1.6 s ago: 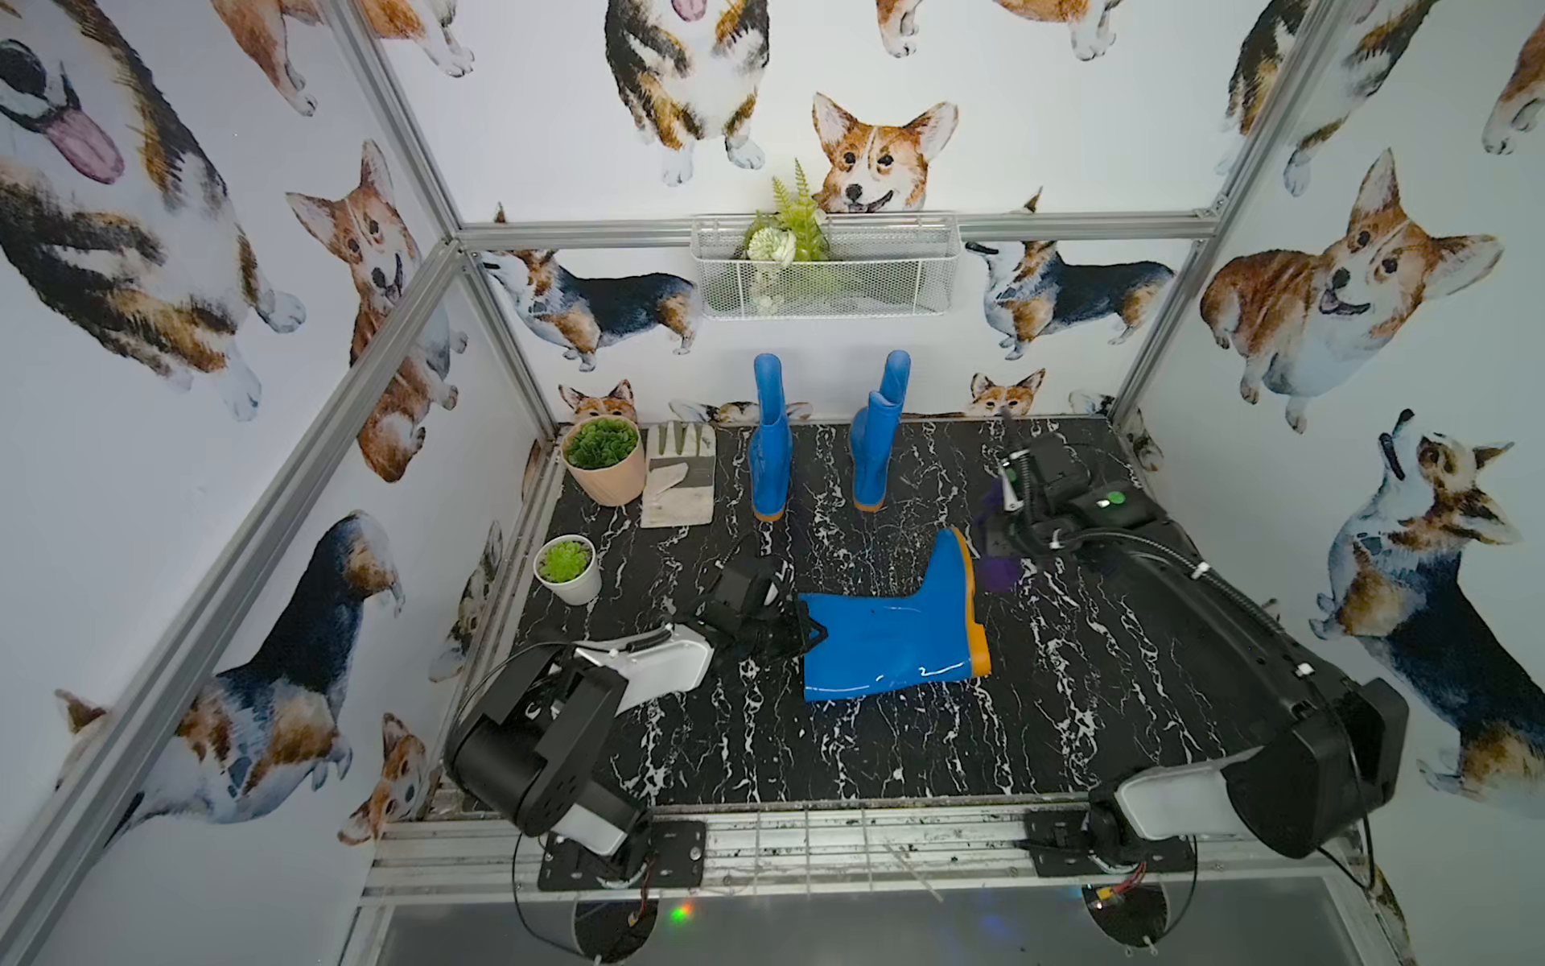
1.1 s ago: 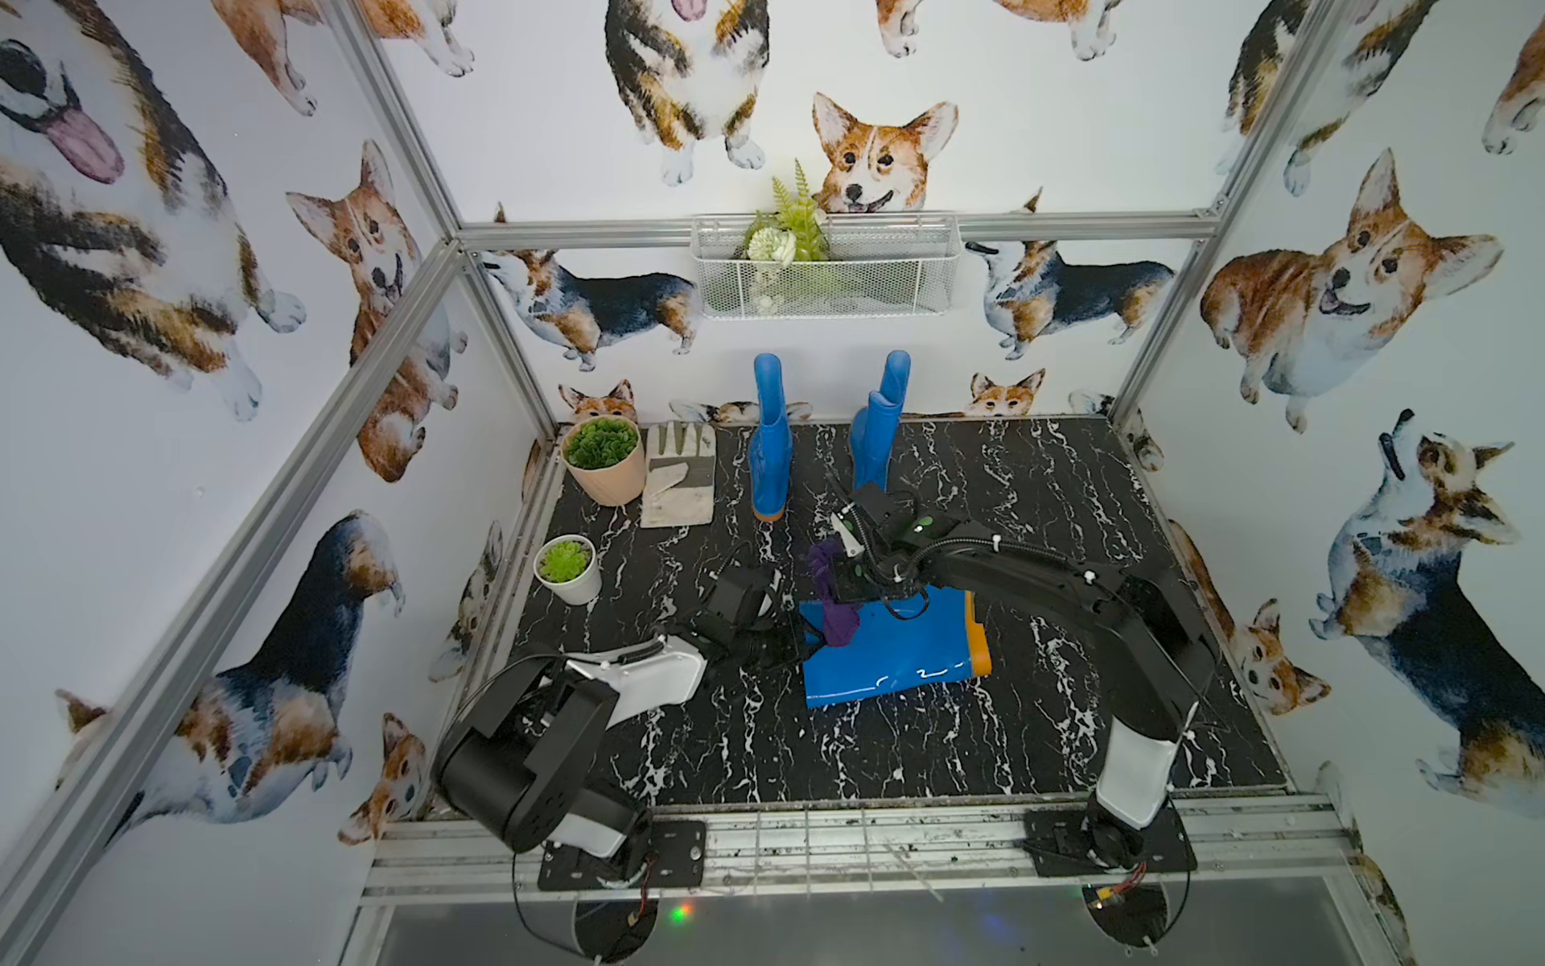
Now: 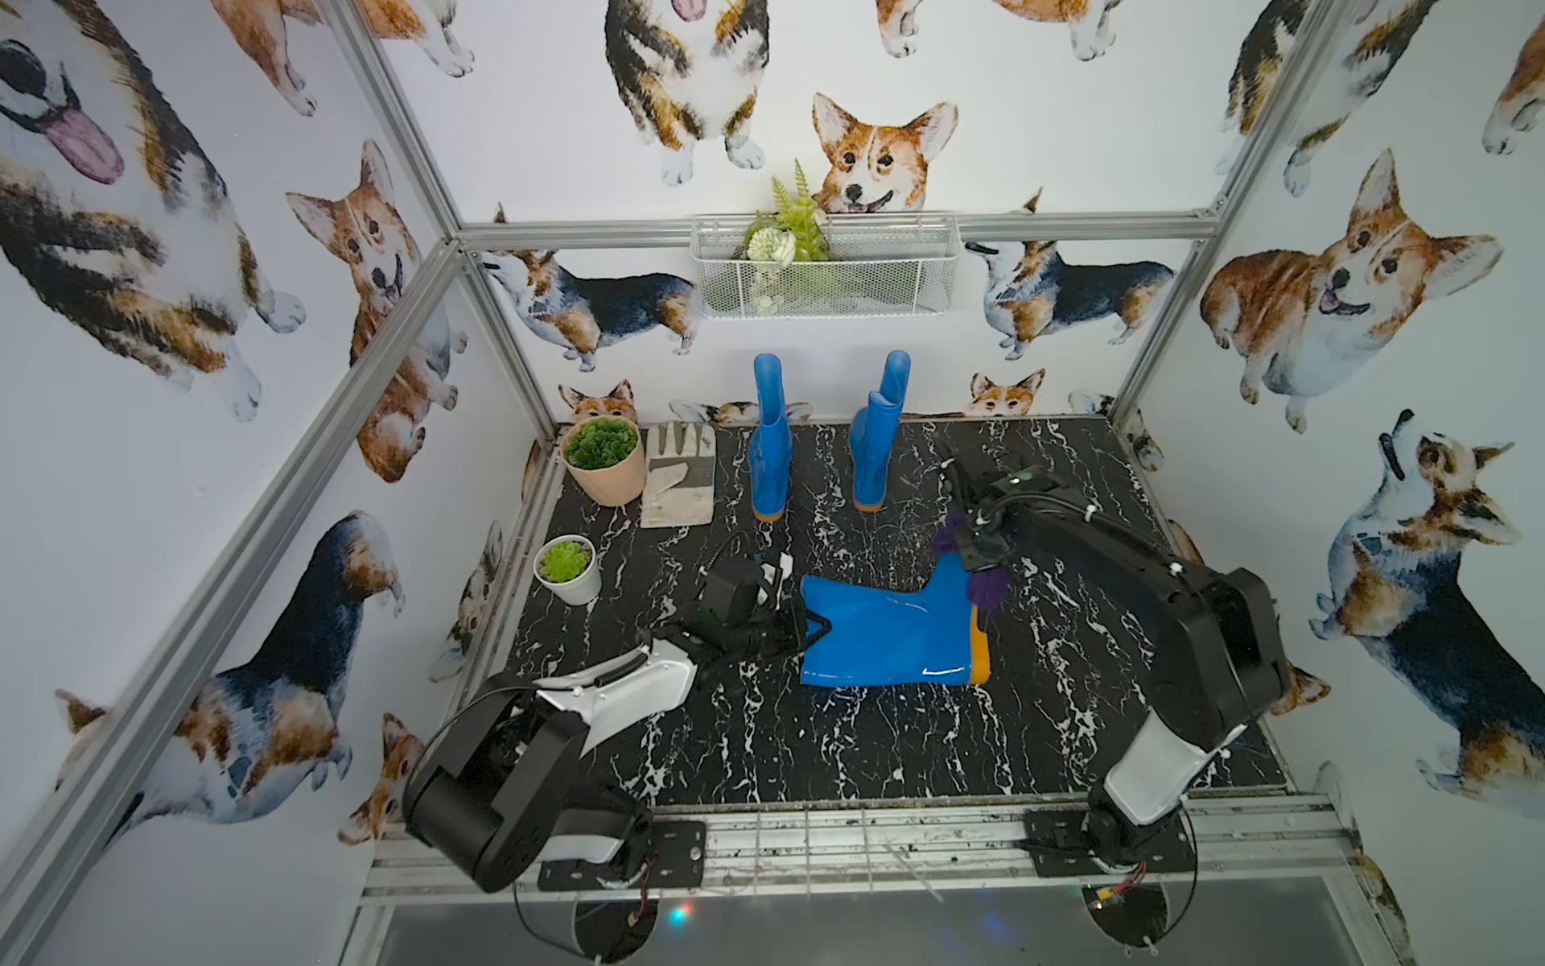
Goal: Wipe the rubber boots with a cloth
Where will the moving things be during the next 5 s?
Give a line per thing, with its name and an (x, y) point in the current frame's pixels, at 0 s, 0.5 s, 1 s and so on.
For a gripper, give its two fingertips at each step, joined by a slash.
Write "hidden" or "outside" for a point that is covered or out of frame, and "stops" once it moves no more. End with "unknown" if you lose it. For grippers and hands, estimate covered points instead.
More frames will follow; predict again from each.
blue rubber boot: (900, 628) (900, 629) (899, 632) (892, 638) (885, 644) (886, 646) (884, 649) (869, 647) (857, 639) (858, 632) (864, 624)
purple cloth: (973, 560) (973, 551) (971, 546) (960, 557) (949, 568) (961, 569) (924, 593) (908, 614) (943, 609) (865, 634) (885, 627)
left gripper: (833, 625)/(826, 635) (832, 627)/(824, 636) (829, 630)/(821, 640) (820, 641)/(812, 651) (810, 652)/(803, 662) (814, 652)/(807, 661) (812, 654)/(805, 664) (797, 657)/(789, 667) (787, 653)/(780, 662) (787, 644)/(780, 654) (794, 639)/(787, 648)
right gripper: (963, 546)/(968, 555) (962, 539)/(967, 549) (959, 536)/(964, 546) (950, 546)/(954, 557) (941, 556)/(944, 568) (960, 555)/(963, 567) (925, 579)/(928, 591) (903, 602)/(906, 614) (938, 597)/(941, 609) (866, 626)/(871, 636) (880, 615)/(884, 627)

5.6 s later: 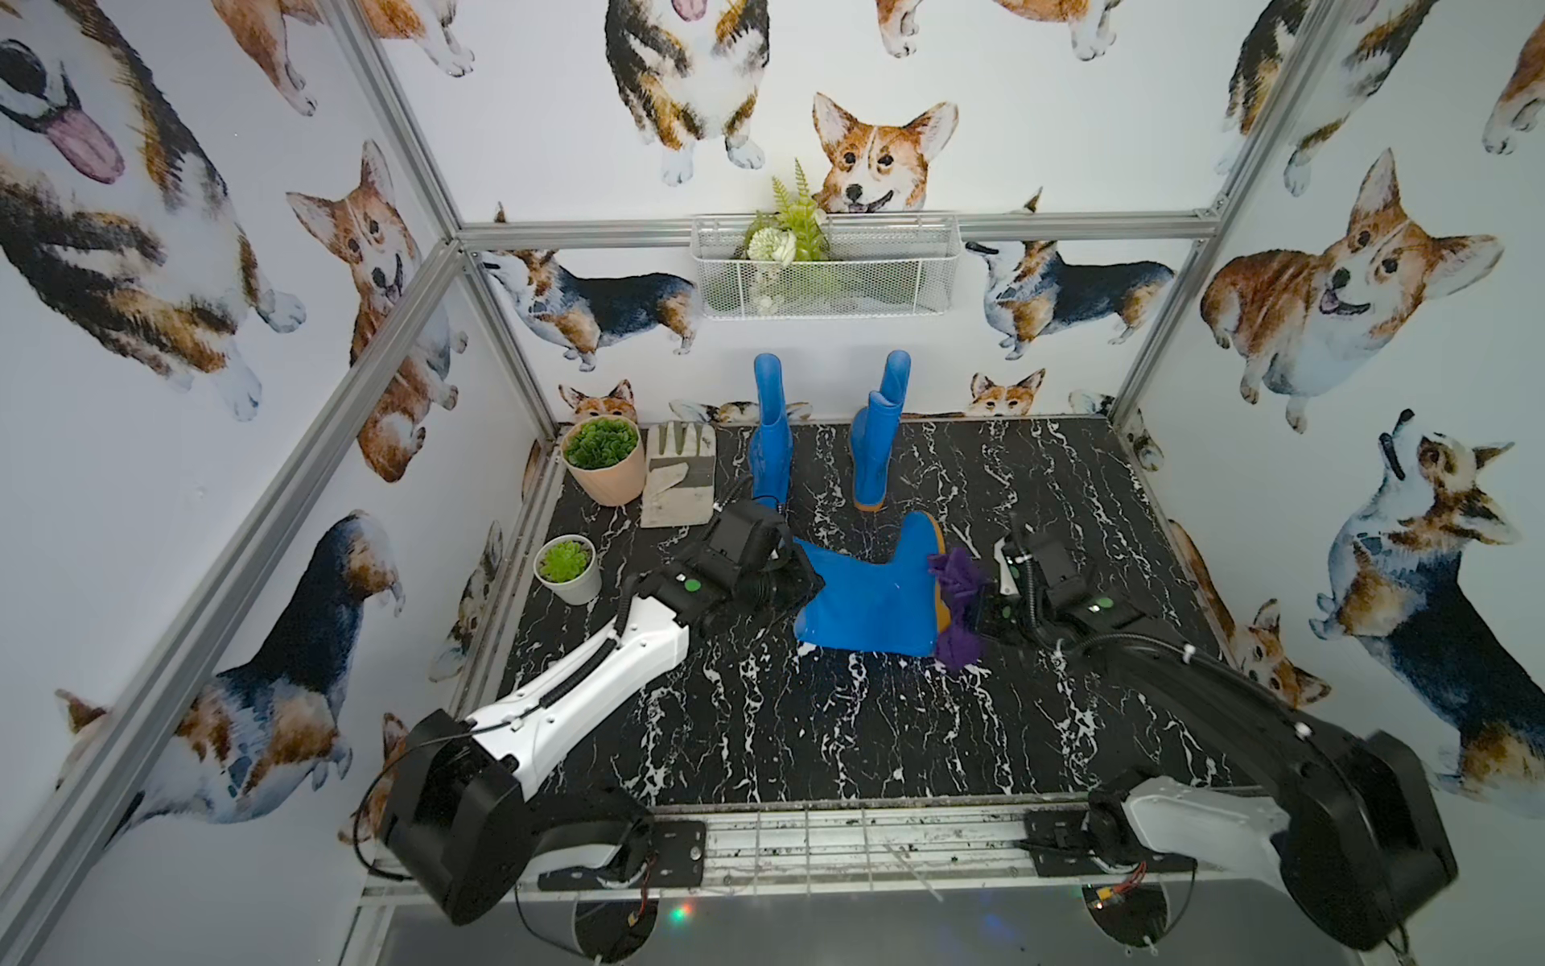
blue rubber boot: (876, 594) (870, 577) (868, 575) (866, 575) (867, 584) (874, 597) (879, 601) (873, 619) (867, 638) (862, 652) (863, 652)
purple cloth: (958, 606) (875, 630) (886, 633) (909, 632) (942, 645) (876, 616) (968, 642) (964, 610) (959, 579) (954, 551) (945, 542)
left gripper: (823, 582)/(816, 592) (827, 567)/(820, 577) (836, 558)/(829, 568) (845, 551)/(837, 561) (840, 560)/(833, 570) (835, 580)/(828, 589) (838, 580)/(830, 589) (822, 600)/(814, 608) (807, 621)/(798, 627) (795, 637)/(785, 642) (796, 636)/(786, 641)
right gripper: (978, 606)/(978, 618) (890, 640)/(886, 650) (895, 642)/(890, 652) (911, 638)/(906, 648) (942, 635)/(937, 645) (886, 621)/(884, 633) (980, 633)/(978, 645) (968, 597)/(968, 609) (956, 562)/(959, 572) (944, 532)/(949, 541) (935, 521)/(941, 530)

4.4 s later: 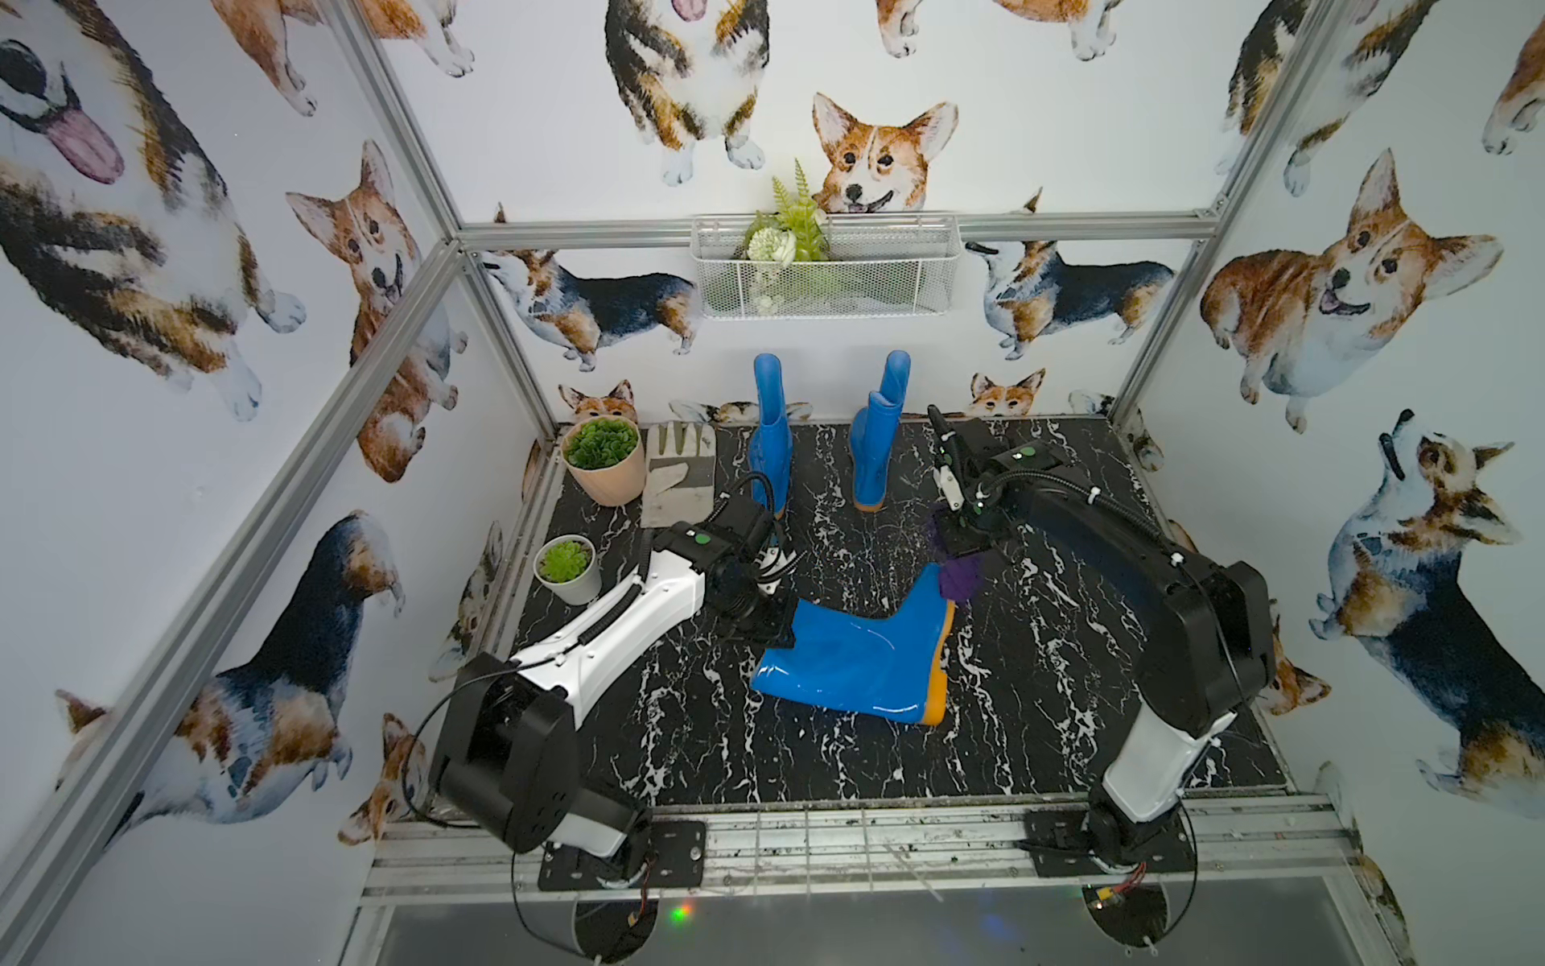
purple cloth: (956, 553) (947, 544) (928, 547) (895, 586) (935, 587) (913, 672) (939, 613) (934, 606) (938, 583) (980, 568) (1034, 577)
left gripper: (794, 638)/(785, 642) (796, 636)/(786, 641) (796, 635)/(787, 640) (795, 636)/(786, 641) (800, 638)/(790, 643) (803, 627)/(794, 634) (812, 624)/(802, 631) (815, 625)/(805, 632) (812, 628)/(802, 636) (813, 619)/(803, 627) (811, 611)/(802, 618)
right gripper: (946, 534)/(951, 543) (937, 523)/(943, 533) (921, 525)/(928, 534) (897, 561)/(904, 571) (937, 571)/(940, 583) (913, 661)/(917, 673) (939, 597)/(941, 609) (935, 583)/(939, 595) (943, 563)/(946, 574) (984, 540)/(988, 550) (1031, 523)/(1032, 547)

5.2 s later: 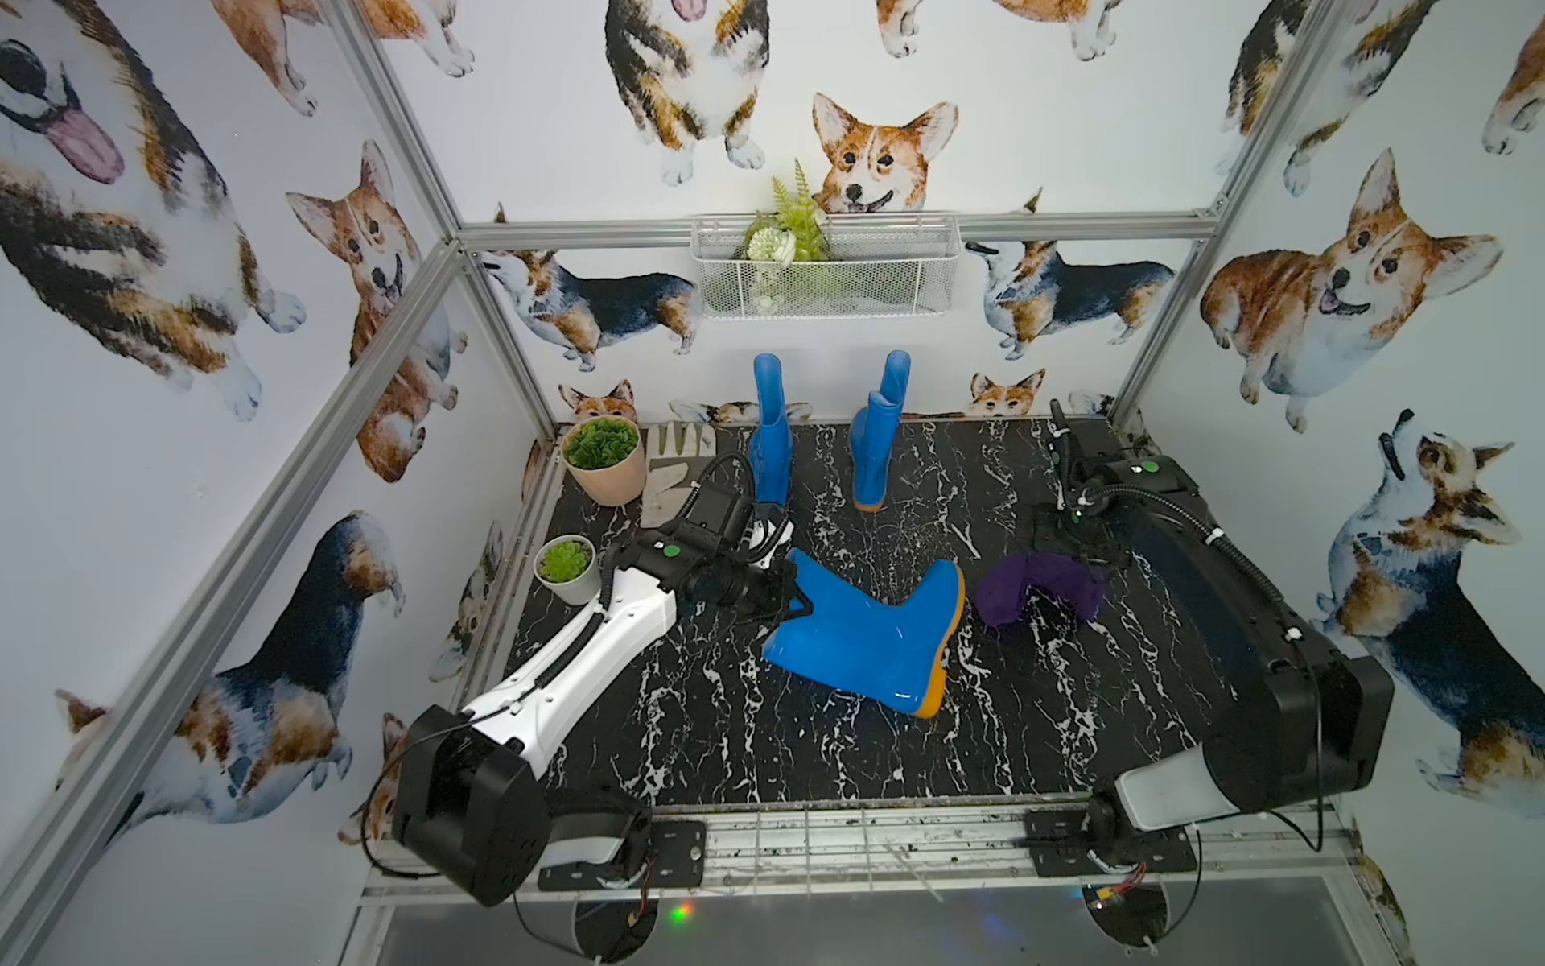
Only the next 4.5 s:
blue rubber boot: (872, 635) (869, 630) (852, 606) (816, 584) (811, 576) (806, 568) stops
purple cloth: (1038, 587) (1019, 599) stops
left gripper: (811, 606)/(802, 613) (814, 599)/(804, 606) (818, 570)/(809, 577) (804, 536)/(795, 549) (768, 507)/(762, 531) (732, 478)/(728, 514) (656, 543)/(670, 580) (636, 590)/(655, 616) (688, 570)/(695, 594) (688, 570)/(695, 594)
right gripper: (1038, 517)/(1036, 553) (1048, 478)/(1040, 534) (992, 529)/(990, 582) (911, 565)/(923, 617) (955, 542)/(961, 594) (999, 519)/(999, 572) (1057, 549)/(1047, 592) (1061, 586)/(1050, 615) (1040, 570)/(1036, 597) (1040, 570)/(1036, 597)

